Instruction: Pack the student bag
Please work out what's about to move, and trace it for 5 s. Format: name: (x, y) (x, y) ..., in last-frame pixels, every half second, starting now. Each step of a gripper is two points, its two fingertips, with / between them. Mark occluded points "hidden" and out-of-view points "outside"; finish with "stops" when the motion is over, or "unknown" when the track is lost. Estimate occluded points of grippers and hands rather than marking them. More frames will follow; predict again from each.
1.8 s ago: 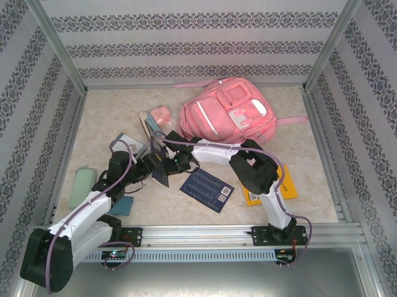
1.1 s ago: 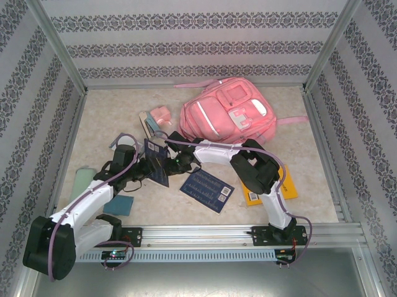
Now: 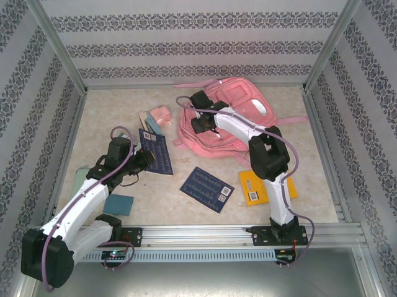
navy blue book: (156, 152) (157, 147) (172, 129) (189, 120) hidden hidden hidden hidden hidden hidden hidden
navy blue book: (207, 190) (207, 190) (207, 190) (207, 190) (207, 190) (207, 190) (207, 190) (207, 190) (207, 190) (207, 190) (198, 184)
robot's left gripper: (151, 158)/(153, 157) (152, 155)/(153, 154) (166, 135)/(167, 134) (197, 121)/(198, 120) (218, 118)/(219, 117) (224, 119)/(230, 114) (207, 129)/(219, 121) (181, 140)/(195, 133) (162, 160)/(177, 154) (154, 161)/(170, 155) (142, 159)/(158, 151)
robot's right gripper: (199, 128)/(207, 124) (204, 128)/(204, 128) (210, 108)/(210, 108) (212, 99)/(212, 99) (211, 97)/(211, 97) (216, 95)/(216, 95) (215, 98)/(215, 98) (212, 103)/(213, 103) (210, 111)/(219, 113) (205, 157)/(209, 157) (188, 180)/(192, 180)

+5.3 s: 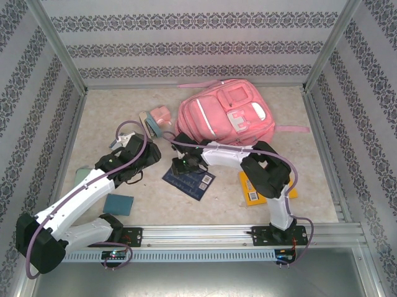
navy blue book: (189, 178) (187, 176) (187, 177) (181, 174) (179, 176) (180, 176) (180, 176) (181, 176) (181, 176) (180, 173) (178, 171)
robot's left gripper: (137, 159)/(154, 151) (148, 181)/(160, 174) (162, 183)/(169, 178) (166, 163)/(172, 159) (156, 169)/(166, 165) (157, 184)/(164, 181) (159, 181)/(165, 179) (159, 174)/(166, 171) (164, 181)/(168, 180) stops
robot's right gripper: (176, 172)/(180, 171) (181, 159)/(188, 158) (195, 168)/(201, 167) (191, 173)/(197, 173) (189, 175)/(196, 174) (189, 174)/(196, 174) (189, 174)/(196, 174) (189, 174)/(196, 174) (188, 174)/(196, 174) (188, 171)/(194, 173) (180, 168)/(182, 169)

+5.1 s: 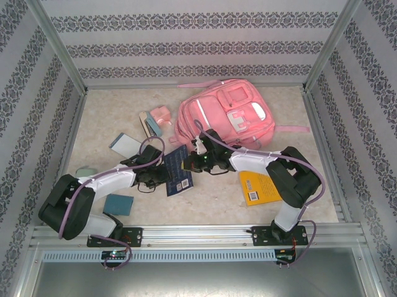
navy blue book: (177, 170) (190, 146) (191, 135) (191, 130) (189, 130) (187, 127) (185, 130) (178, 133) (170, 135) (166, 137) (167, 139)
robot's left gripper: (166, 180)/(168, 178) (165, 163)/(173, 157) (179, 146)/(186, 137) (181, 139)/(185, 130) (176, 140)/(180, 130) (175, 139)/(179, 129) (175, 133)/(176, 131) (163, 137)/(164, 135) (156, 140)/(157, 139) stops
robot's right gripper: (183, 168)/(183, 168) (196, 146)/(197, 146) (197, 133)/(197, 133) (197, 127)/(198, 128) (196, 130)/(197, 130) (194, 126)/(195, 127) (193, 128)/(194, 131) (203, 125)/(209, 128) (194, 128)/(202, 127) (201, 127)/(201, 127) (207, 112)/(207, 112)

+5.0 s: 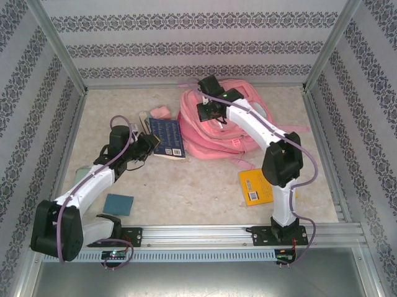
navy blue book: (167, 139) (188, 135) (209, 129) (218, 126) hidden hidden hidden hidden hidden hidden hidden
yellow book: (268, 185) (268, 185) (268, 185) (268, 185) (268, 185) (268, 185) (268, 185) (258, 184) (234, 182) (219, 181) (218, 181)
robot's left gripper: (158, 141)/(159, 140) (184, 132)/(184, 131) (210, 124)/(211, 123) (215, 130)/(221, 123) (201, 137)/(216, 124) (169, 150)/(186, 137) (160, 150)/(179, 139) (158, 151)/(178, 140) (156, 151)/(175, 140) (148, 155)/(168, 144) (146, 166)/(165, 155)
robot's right gripper: (206, 113)/(206, 113) (212, 103)/(212, 103) (210, 102)/(210, 102) (214, 101)/(214, 101) (213, 103)/(213, 103) (213, 109)/(214, 109) (224, 123)/(235, 127) (249, 170)/(262, 175) (230, 180)/(243, 183) (179, 162)/(191, 164) (210, 162)/(225, 165)

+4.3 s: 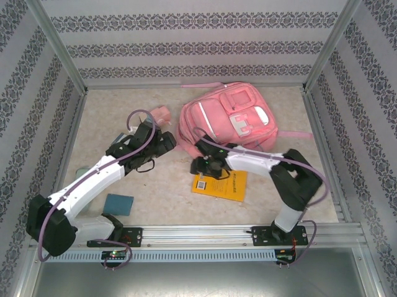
yellow book: (220, 181) (218, 181) (217, 181) (183, 178) (174, 177) (172, 180) (170, 184) (169, 179) (168, 172) (166, 169) (164, 166)
robot's left gripper: (151, 152)/(170, 141) (146, 166)/(165, 154) (146, 167)/(165, 155) (145, 167)/(163, 156) (143, 187)/(156, 174) (148, 193)/(160, 181) (148, 193)/(161, 181) (150, 190)/(160, 181) (161, 173)/(167, 169) (158, 170)/(160, 168) (158, 167)/(160, 165)
robot's right gripper: (195, 171)/(208, 174) (189, 154)/(202, 157) (226, 180)/(241, 184) (190, 180)/(204, 182) (179, 158)/(190, 159) (181, 164)/(190, 163) (179, 179)/(186, 178) (178, 179)/(184, 178) (178, 179)/(185, 178) (187, 150)/(196, 149) (196, 130)/(205, 127)

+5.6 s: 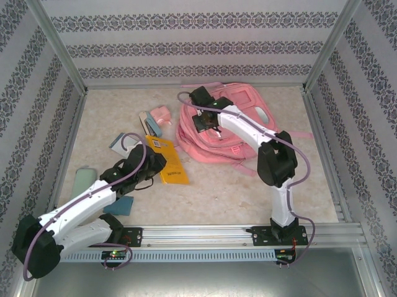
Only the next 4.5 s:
yellow book: (167, 160) (189, 136) hidden hidden hidden hidden hidden hidden hidden hidden
small white and grey notebook: (128, 148) (128, 148) (128, 148) (128, 148) (128, 148) (128, 148) (128, 148) (129, 148) (140, 156) (154, 166)
robot's left gripper: (161, 161)/(163, 159) (181, 136)/(183, 134) (199, 119)/(201, 117) (214, 119)/(216, 117) (204, 129)/(217, 119) (166, 142)/(182, 131) (133, 159)/(149, 145) (130, 148)/(145, 135) (132, 150)/(145, 138) (159, 167)/(170, 152)
robot's right gripper: (204, 124)/(204, 124) (216, 107)/(216, 107) (213, 109)/(213, 109) (214, 106)/(214, 106) (215, 106)/(215, 106) (211, 113)/(211, 113) (205, 122)/(207, 122) (199, 131)/(208, 131) (195, 140)/(204, 140) (190, 145)/(199, 145)

